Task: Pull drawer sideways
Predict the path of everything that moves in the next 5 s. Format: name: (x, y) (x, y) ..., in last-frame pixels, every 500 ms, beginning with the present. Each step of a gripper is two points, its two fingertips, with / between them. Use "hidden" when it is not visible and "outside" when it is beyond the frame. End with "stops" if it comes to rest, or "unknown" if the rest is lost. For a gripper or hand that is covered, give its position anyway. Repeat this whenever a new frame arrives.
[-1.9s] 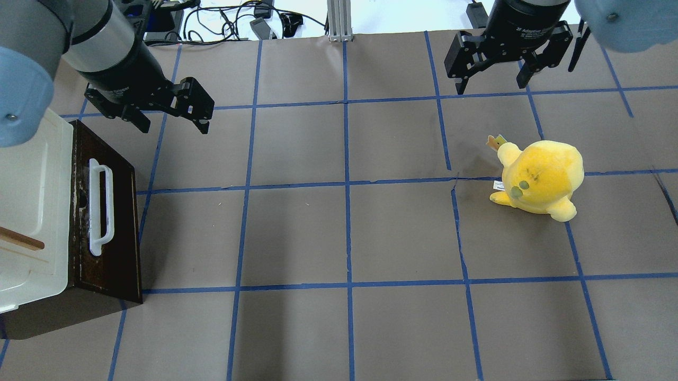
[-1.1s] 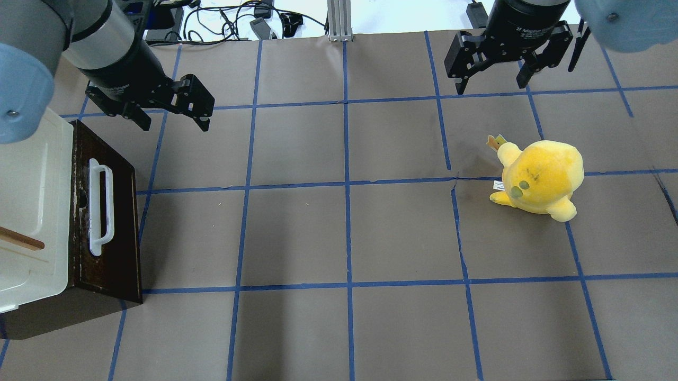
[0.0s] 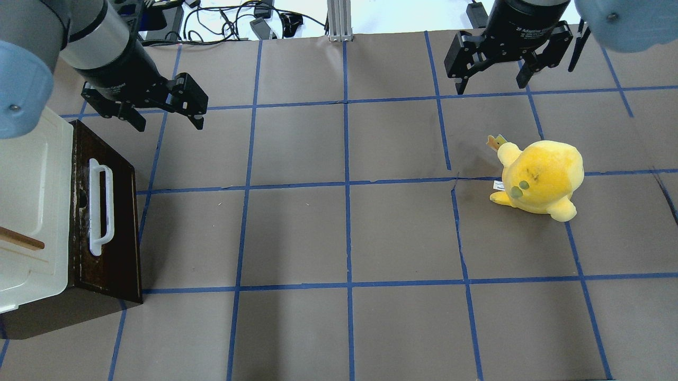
robot's left gripper: (146, 127)/(199, 125) (132, 130)/(186, 129) (141, 148)/(191, 143) (129, 162)/(177, 161) (117, 171)/(164, 174) (107, 172)/(152, 176) (110, 185)/(151, 187) (107, 187)/(148, 189) (103, 187)/(144, 191) (105, 192)/(139, 195) (102, 193)/(136, 197)

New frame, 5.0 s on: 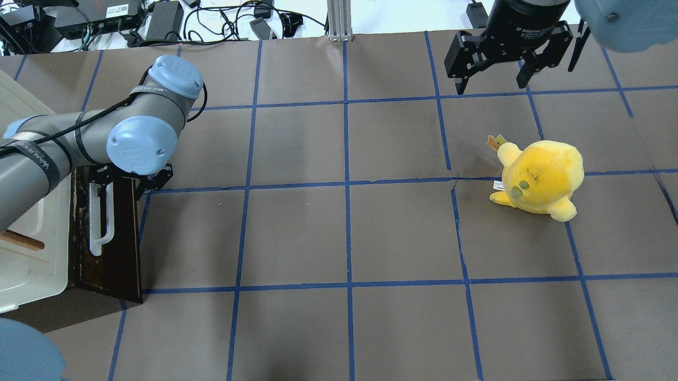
brown wooden drawer with white handle: (49, 215) (49, 215) (49, 215) (49, 215) (49, 215) (49, 215) (49, 215) (57, 213) (61, 212) stops
robot's left gripper: (102, 193)/(136, 197) (105, 195)/(133, 197) (102, 198)/(128, 200) (103, 197)/(123, 199) (106, 197)/(115, 198) (105, 199)/(113, 200) (105, 196)/(113, 197) (111, 192)/(120, 193) (114, 190)/(123, 191) stops

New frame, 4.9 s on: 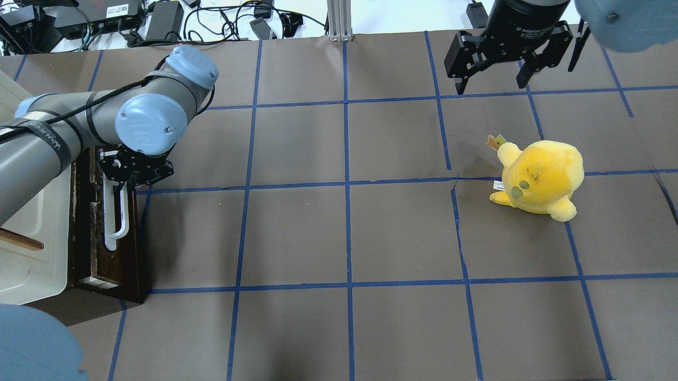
brown wooden drawer with white handle: (64, 213) (66, 213) (70, 212) (77, 210) (83, 209) (90, 208) (95, 207) (99, 206) (103, 205) (107, 204) (111, 204)
robot's left gripper: (117, 192)/(125, 193) (120, 193)/(128, 194) (124, 192)/(132, 193) (130, 190)/(138, 191) (138, 187)/(146, 188) (144, 186)/(152, 187) (149, 185)/(156, 186) (152, 183)/(160, 184) (156, 180)/(163, 181) (161, 179)/(169, 179) (165, 178)/(173, 178)

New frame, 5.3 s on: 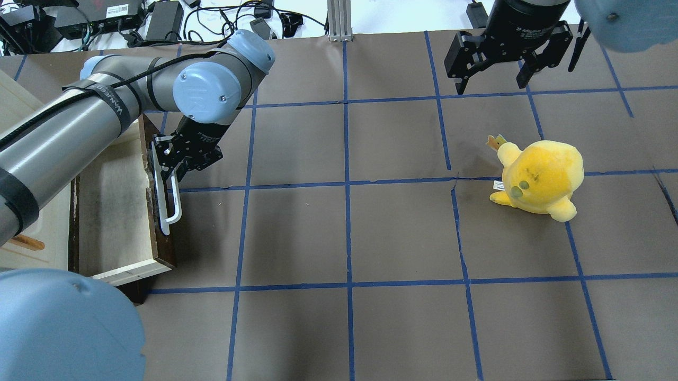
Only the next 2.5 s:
robot's left gripper: (163, 177)/(176, 178) (155, 166)/(193, 168) (157, 135)/(207, 138) (143, 91)/(201, 95) (132, 93)/(191, 96) (141, 107)/(196, 109)

